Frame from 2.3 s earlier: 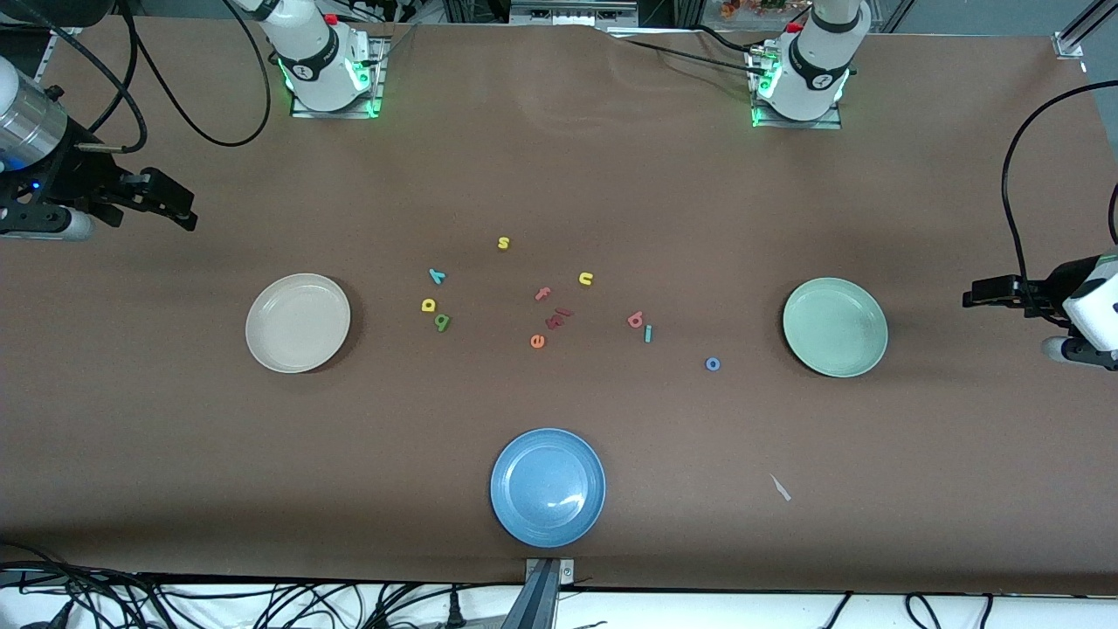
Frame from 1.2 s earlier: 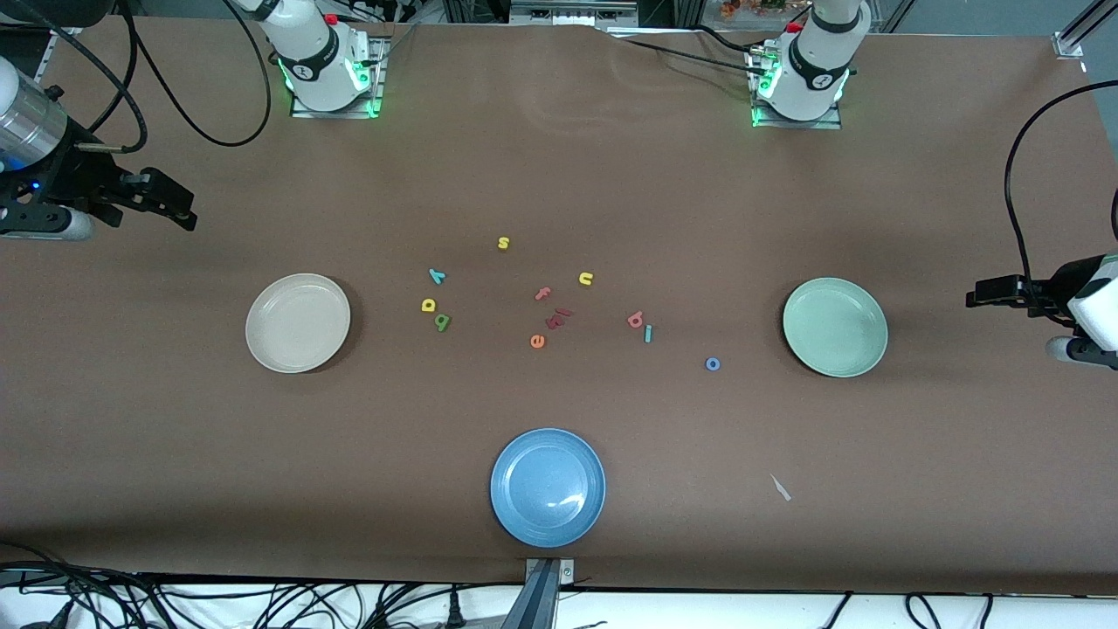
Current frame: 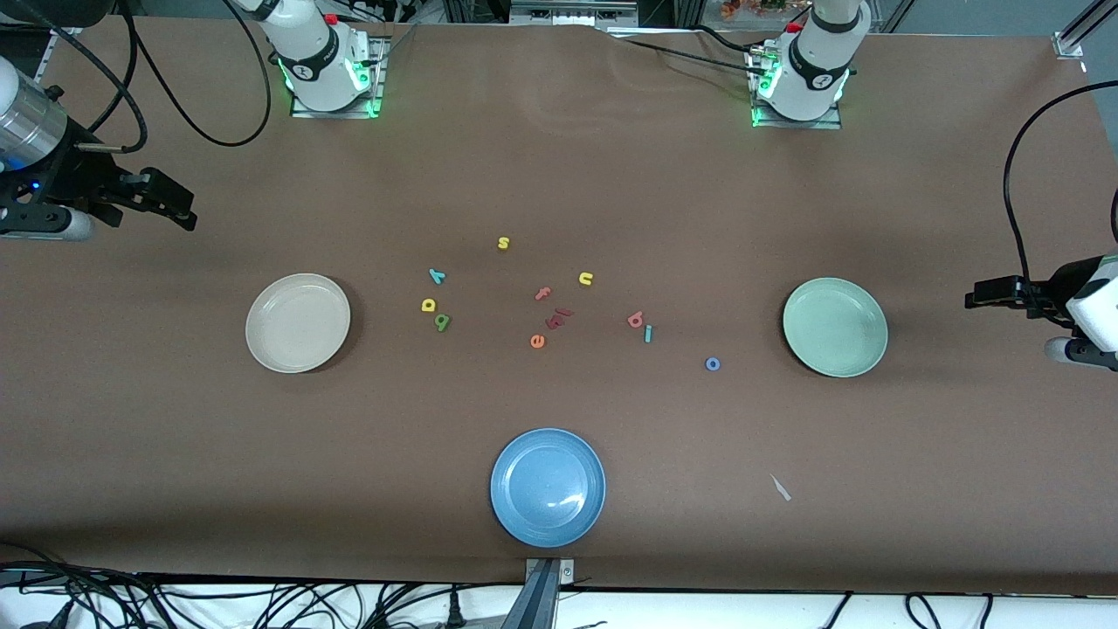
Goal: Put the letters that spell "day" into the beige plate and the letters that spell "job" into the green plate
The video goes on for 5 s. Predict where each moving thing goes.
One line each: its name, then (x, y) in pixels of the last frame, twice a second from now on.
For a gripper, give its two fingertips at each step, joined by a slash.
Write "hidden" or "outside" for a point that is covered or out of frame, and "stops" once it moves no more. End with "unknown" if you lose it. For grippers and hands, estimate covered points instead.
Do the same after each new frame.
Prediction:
robot's left gripper: (968, 301)/(1026, 311) (962, 305)/(1019, 315) (964, 307)/(1021, 316) (964, 308)/(1021, 317) (956, 310)/(1014, 320) (945, 312)/(1002, 322) (942, 313)/(998, 322) (926, 315)/(983, 324) (908, 320)/(964, 321) (806, 349)/(856, 334) (734, 378)/(772, 357)
robot's right gripper: (123, 222)/(191, 225) (123, 222)/(191, 225) (123, 222)/(191, 225) (123, 222)/(190, 225) (123, 222)/(190, 225) (123, 222)/(190, 225) (123, 222)/(190, 225) (125, 220)/(192, 224) (167, 218)/(233, 218) (268, 235)/(329, 238) (387, 267)/(439, 281)

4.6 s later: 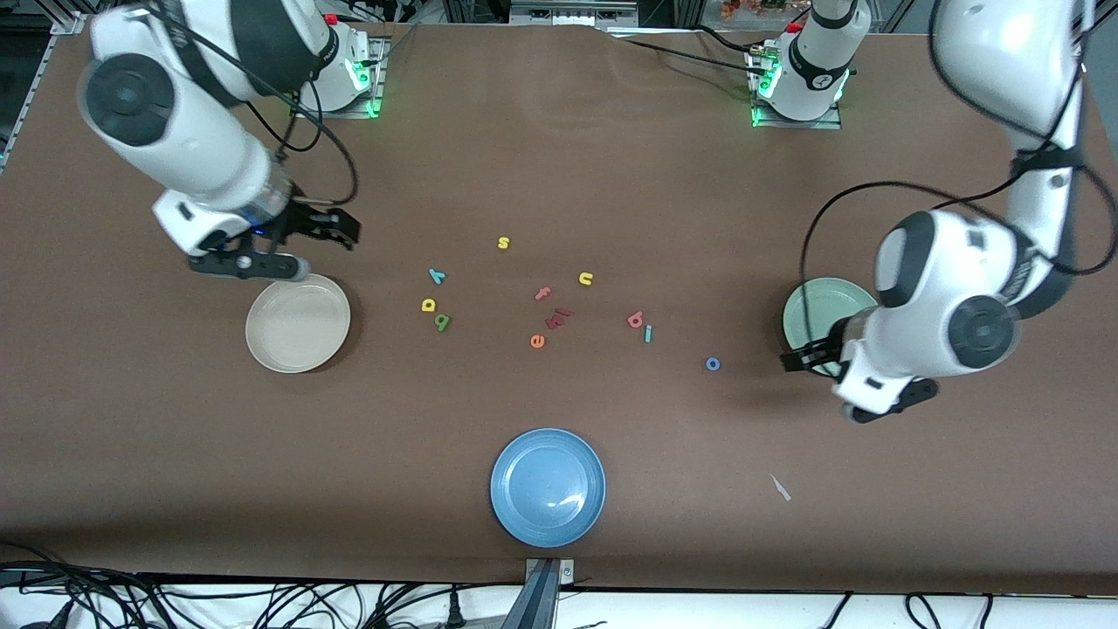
blue letter o: (713, 363) (713, 363) hidden hidden hidden hidden hidden hidden hidden (830, 314) (830, 314)
robot's left gripper: (783, 358)/(831, 340) (727, 380)/(763, 359) (700, 377)/(732, 358) (696, 368)/(720, 352) (702, 364)/(712, 357) (768, 334)/(780, 330) (833, 306)/(845, 303) (820, 314)/(849, 308) (734, 340)/(775, 325) (646, 344)/(682, 330) (636, 345)/(669, 334)
robot's right gripper: (290, 241)/(350, 246) (400, 272)/(450, 287) (426, 301)/(460, 318) (439, 315)/(468, 331) (435, 316)/(462, 333) (434, 315)/(460, 332) (434, 315)/(460, 332) (444, 321)/(454, 328) (435, 323)/(446, 329) (349, 326)/(363, 330) (310, 322)/(323, 324)

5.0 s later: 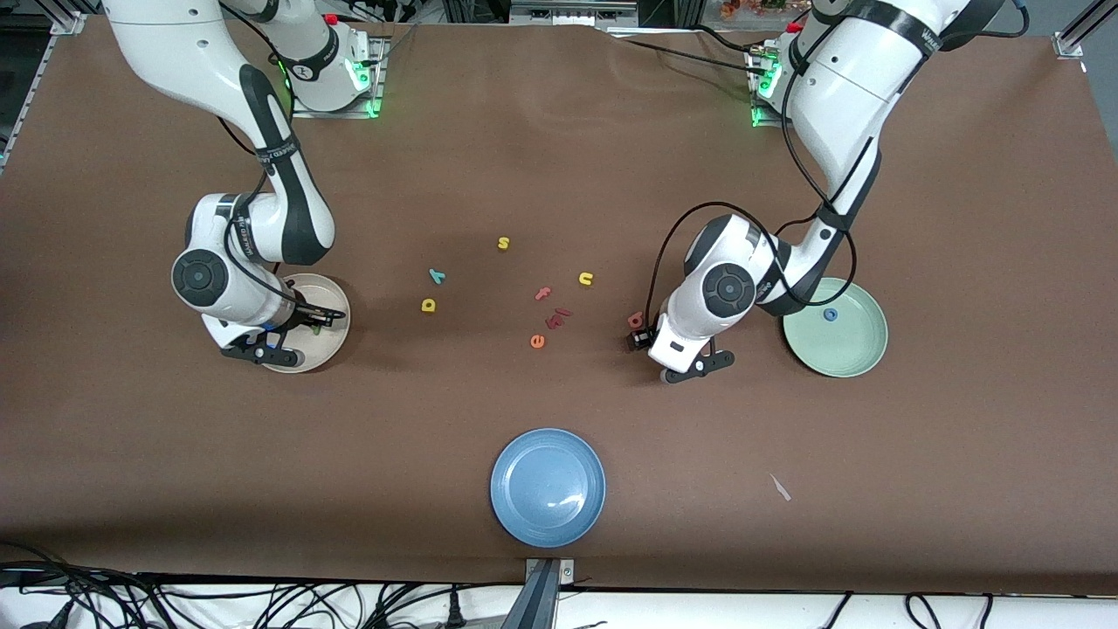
robot's left gripper: (636, 344)/(669, 334) (642, 340)/(659, 335) (661, 337)/(664, 336) (786, 315)/(790, 315) (821, 308)/(824, 308) (808, 315)/(834, 312) (711, 326)/(752, 307) (632, 324)/(671, 307) (622, 331)/(657, 316) (620, 332)/(651, 319) (627, 329)/(643, 322)
robot's right gripper: (309, 321)/(322, 323) (296, 316)/(324, 321) (321, 314)/(367, 316) (385, 305)/(429, 307) (416, 309)/(445, 312) (417, 309)/(437, 311) (409, 311)/(421, 312) (305, 310)/(318, 308) (278, 305)/(291, 303) (268, 307)/(308, 302) (327, 291)/(373, 287)

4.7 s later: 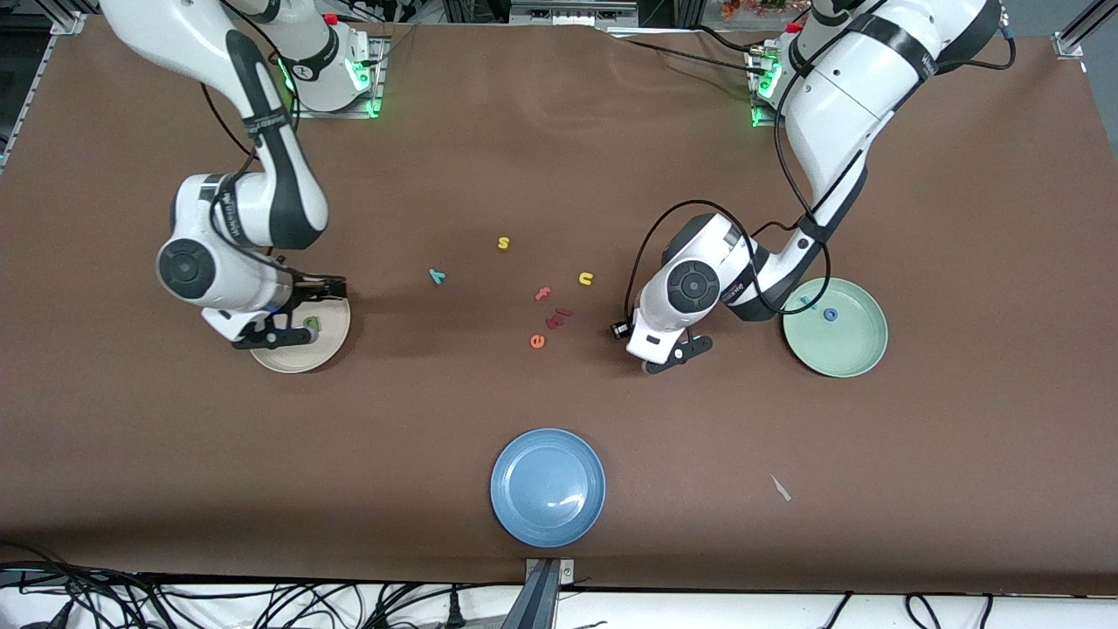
robot's left gripper: (622, 331)/(648, 320) (626, 328)/(642, 321) (627, 326)/(638, 321) (627, 326)/(638, 321) (644, 331)/(655, 325) (801, 325)/(813, 320) (864, 330)/(876, 327) (866, 347)/(901, 336) (918, 362)/(968, 348) (953, 371)/(1010, 360) (957, 367)/(1017, 358)
robot's right gripper: (293, 299)/(339, 295) (366, 279)/(411, 271) (407, 273)/(446, 262) (414, 277)/(445, 268) (424, 278)/(448, 271) (432, 278)/(444, 275) (437, 278)/(442, 276) (430, 285)/(458, 276) (438, 294)/(460, 286) stops

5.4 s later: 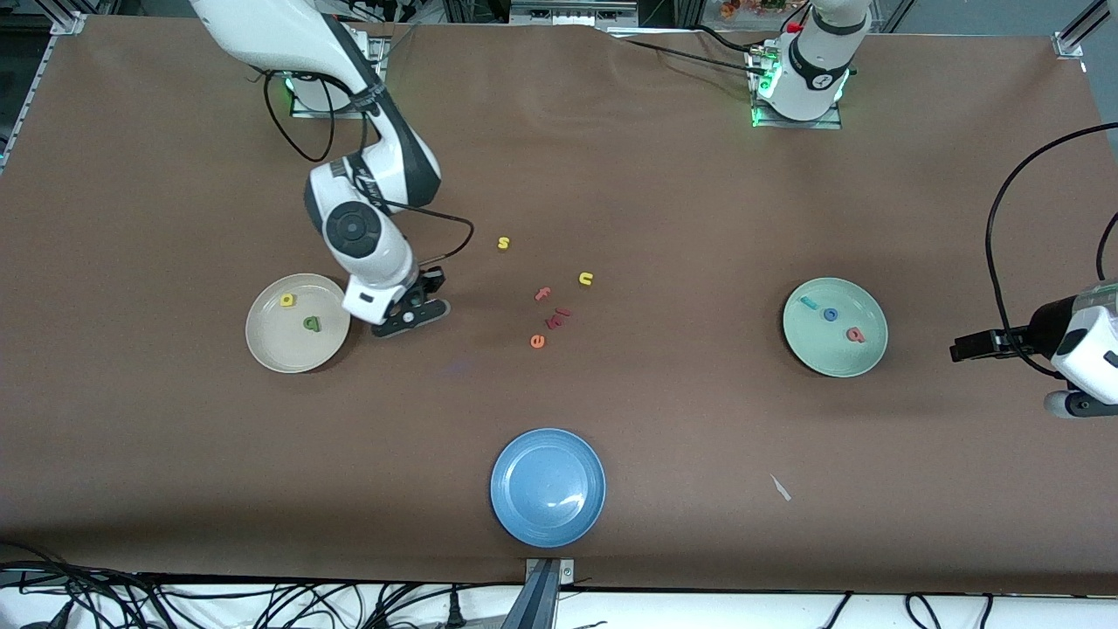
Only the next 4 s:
robot's left gripper: (955, 353)/(1016, 349) (950, 346)/(1013, 345) (941, 340)/(1002, 341) (954, 338)/(1018, 339) (962, 335)/(1026, 342) (951, 332)/(1015, 341) stops
robot's right gripper: (413, 301)/(425, 297) (303, 328)/(316, 323) (271, 336)/(284, 331) (259, 344)/(297, 330) (230, 314)/(283, 297) (249, 287)/(308, 277) (168, 269)/(230, 266) (83, 217)/(145, 221) (58, 206)/(127, 208)

